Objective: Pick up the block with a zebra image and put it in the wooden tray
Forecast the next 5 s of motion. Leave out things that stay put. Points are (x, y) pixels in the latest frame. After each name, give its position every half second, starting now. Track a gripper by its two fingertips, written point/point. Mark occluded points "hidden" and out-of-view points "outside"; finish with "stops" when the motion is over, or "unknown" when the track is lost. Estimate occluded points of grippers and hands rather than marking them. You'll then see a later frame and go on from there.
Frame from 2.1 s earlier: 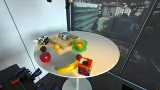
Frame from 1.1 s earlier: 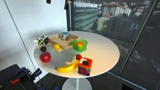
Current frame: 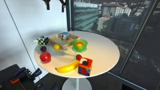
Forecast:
gripper: (62, 12)/(49, 10) (59, 18)/(47, 17) (55, 20)/(44, 19) (55, 20)/(44, 19) (54, 22)/(43, 21) (51, 25)/(40, 25) (47, 27)/(38, 27) (45, 30)/(36, 30) (45, 33)/(36, 33) (45, 36)/(37, 35) (46, 37)/(38, 37)

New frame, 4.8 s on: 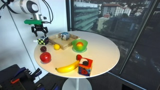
black and green checkered block: (43, 40) (43, 40) (43, 40) (43, 40) (43, 39) (44, 36) (46, 33) (50, 33) (54, 33) (60, 38) (62, 40)
gripper: (46, 37)/(37, 37) (46, 38)/(38, 37) (46, 38)/(39, 38) (46, 39)/(39, 39) (45, 39)/(41, 39) (44, 35)/(42, 35) (47, 32)/(45, 32) (52, 31)/(50, 31) (56, 31)/(50, 30) (56, 31)/(48, 30) (51, 31)/(43, 30)

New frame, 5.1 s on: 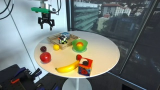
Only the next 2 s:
gripper: (51, 30)/(42, 29) (49, 27)/(41, 26) (48, 24)/(40, 23) (45, 21)/(37, 21) (41, 19)/(31, 18)

